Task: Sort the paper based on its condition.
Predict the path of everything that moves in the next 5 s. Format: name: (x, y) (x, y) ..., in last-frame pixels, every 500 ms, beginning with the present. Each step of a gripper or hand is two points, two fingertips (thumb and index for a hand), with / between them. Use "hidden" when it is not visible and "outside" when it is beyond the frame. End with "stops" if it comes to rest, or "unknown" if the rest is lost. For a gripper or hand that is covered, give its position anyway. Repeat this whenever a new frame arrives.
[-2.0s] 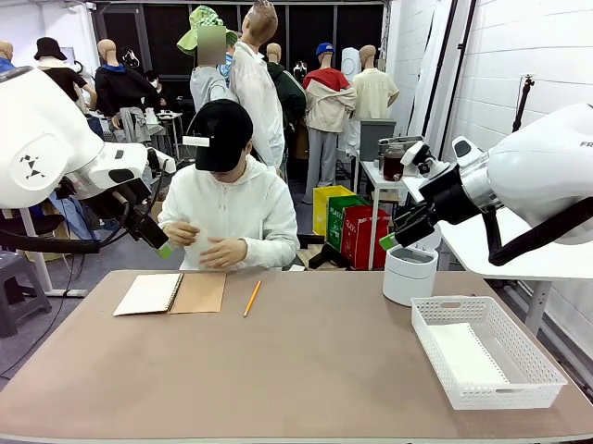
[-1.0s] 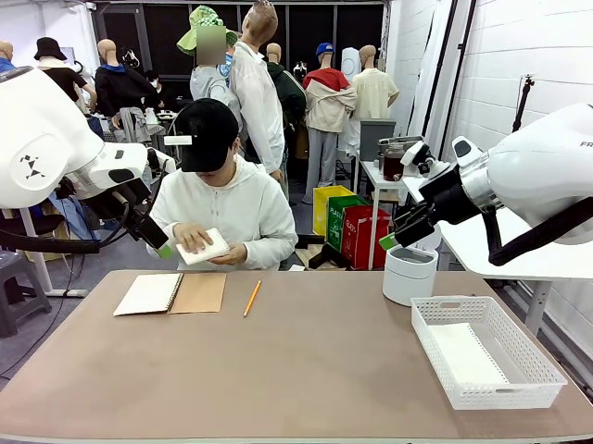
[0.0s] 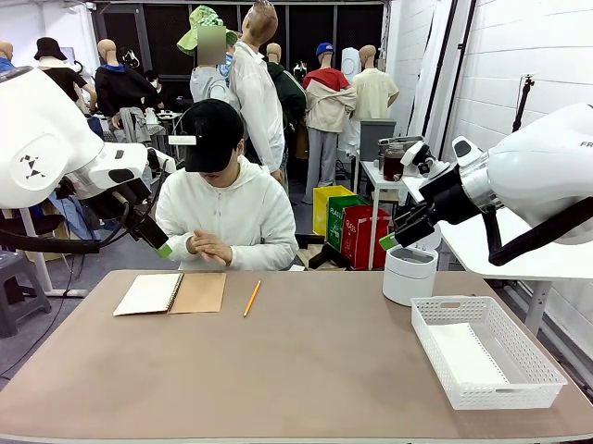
white paper napkin: (201, 244) (204, 246) hidden (201, 231) (207, 237) (219, 259) (231, 281) (249, 310) (267, 340) (283, 364) (283, 364)
hand on the left: (196, 239)/(207, 249) (191, 240)/(208, 256) (193, 226)/(199, 216) (194, 217)/(200, 206) (200, 224)/(181, 211) (195, 237)/(187, 231) (189, 250)/(192, 251) (186, 250)/(192, 255) (182, 246)/(189, 255) stops
hand on the right: (196, 232)/(193, 243) (201, 231)/(198, 238) (198, 223)/(186, 228) (204, 222)/(183, 236) (204, 231)/(197, 239) (215, 251)/(212, 261) (227, 272)/(226, 282) (234, 276)/(238, 285) (241, 278)/(249, 282) (248, 278)/(258, 281) (249, 277)/(251, 284)
robot's right gripper: (397, 227)/(382, 245) (397, 227)/(382, 245) (397, 227)/(382, 245) (397, 227)/(382, 245) (397, 227)/(382, 245) (397, 227)/(382, 245) (397, 227)/(382, 245) (397, 227)/(382, 245) (397, 227)/(382, 245) (397, 227)/(382, 245) (384, 238)/(371, 260)

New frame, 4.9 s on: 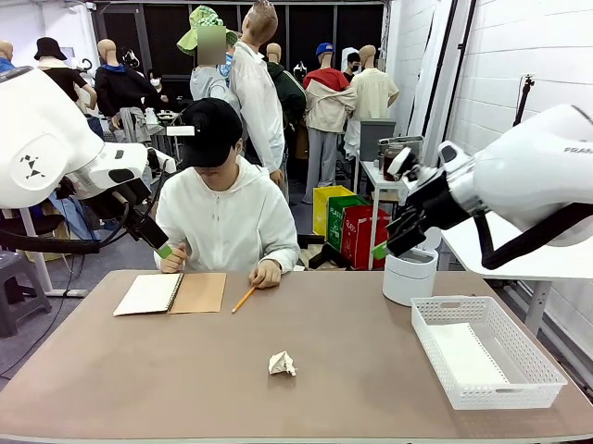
orange pencil: (246, 297) (241, 292) (243, 292) (237, 290) (232, 290) stops
hand on the left: (183, 244)/(186, 257) (185, 249)/(189, 262) (194, 254)/(196, 263) (204, 258)/(199, 264) (210, 252)/(204, 262) outside outside outside outside outside outside
hand on the right: (252, 277)/(254, 284) (238, 275)/(242, 282) (235, 277)/(234, 286) (236, 272)/(234, 281) (234, 268)/(232, 276) (231, 265)/(233, 271) outside outside outside outside outside
robot's right gripper: (391, 232)/(377, 251) (350, 280)/(345, 309) (334, 313)/(333, 346) (335, 310)/(334, 344) (331, 307)/(329, 339) (308, 311)/(308, 338) (294, 337)/(296, 365) (286, 343)/(287, 370) (287, 339)/(288, 367) (286, 341)/(287, 369) (284, 346)/(285, 374)

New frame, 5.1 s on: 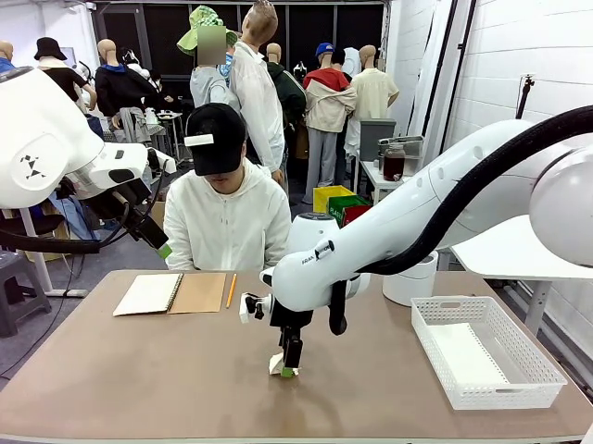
white paper napkin: (283, 364) (283, 364) (283, 361) (299, 336) (335, 309) (377, 290) (398, 275) (405, 261) (411, 248) (414, 242) (415, 242)
robot's right gripper: (283, 348)/(285, 375) (284, 353)/(285, 379) (284, 361)/(284, 372) (290, 355)/(290, 358) (351, 300)/(350, 303) (398, 288)/(397, 292) (397, 288)/(397, 291) (413, 265)/(412, 269) (419, 248)/(418, 251) stops

